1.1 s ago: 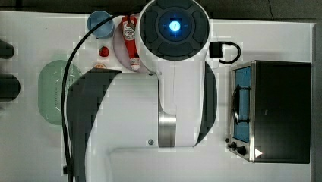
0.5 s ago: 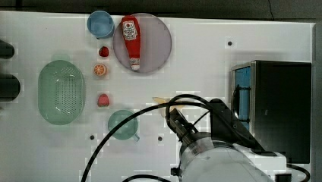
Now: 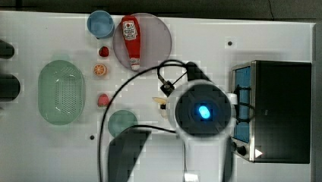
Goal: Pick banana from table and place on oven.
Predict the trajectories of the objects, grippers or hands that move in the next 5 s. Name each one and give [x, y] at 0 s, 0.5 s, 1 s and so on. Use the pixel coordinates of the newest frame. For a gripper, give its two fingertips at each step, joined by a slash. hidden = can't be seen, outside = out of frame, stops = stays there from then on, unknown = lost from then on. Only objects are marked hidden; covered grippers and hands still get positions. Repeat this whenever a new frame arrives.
gripper: [192, 117]/[172, 94] [183, 115]/[168, 97] [176, 118]/[161, 102] [176, 118]/[165, 106] [173, 108]/[168, 102] [175, 111]/[168, 104] [191, 109]/[181, 97] [244, 110]/[236, 97] [297, 126]/[289, 116] [300, 132]/[284, 119] [303, 120]/[277, 104]

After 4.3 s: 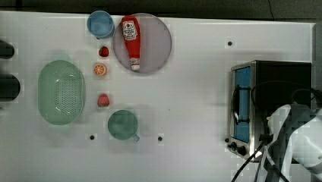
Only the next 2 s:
gripper: [297, 134]/[286, 124] [305, 120]/[280, 104] [289, 114]/[263, 97] [220, 104]/[193, 79] [174, 112]/[148, 88]

